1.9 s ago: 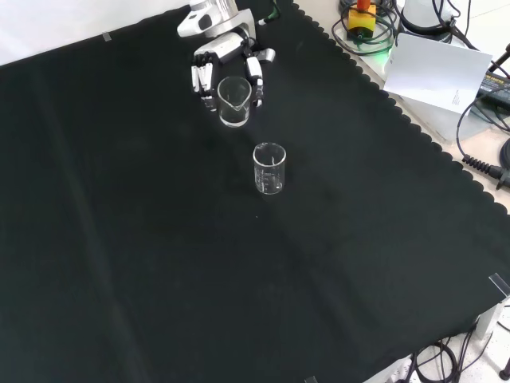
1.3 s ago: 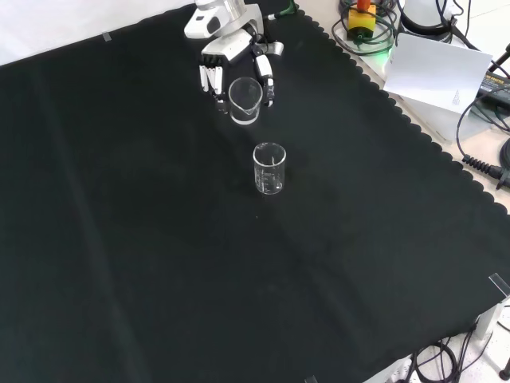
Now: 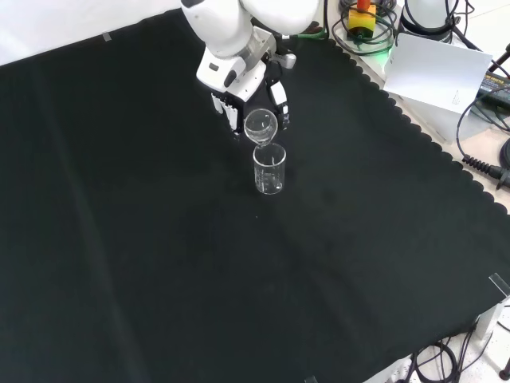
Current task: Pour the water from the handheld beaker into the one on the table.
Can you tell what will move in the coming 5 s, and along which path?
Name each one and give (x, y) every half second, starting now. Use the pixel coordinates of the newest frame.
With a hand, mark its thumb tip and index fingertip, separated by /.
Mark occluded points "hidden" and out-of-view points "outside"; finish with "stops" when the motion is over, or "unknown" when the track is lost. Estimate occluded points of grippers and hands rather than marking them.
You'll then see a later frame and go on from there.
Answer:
five-fingered robot hand: (284, 125)/(237, 136) (285, 125)/(239, 136) (287, 125)/(240, 137) (286, 124)/(240, 137) (285, 123)/(239, 137) (284, 122)/(238, 136) (286, 121)/(239, 136) (288, 122)/(241, 137) (291, 125)/(244, 140) stops

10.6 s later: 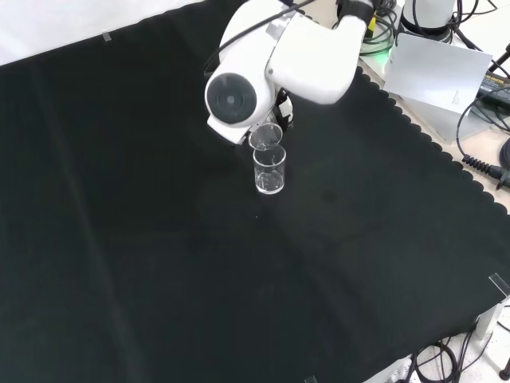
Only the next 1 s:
clear glass beaker: (264, 127) (252, 116) (240, 106)
five-fingered robot hand: (288, 127)/(241, 142) (276, 118)/(229, 130) (263, 109)/(217, 119)

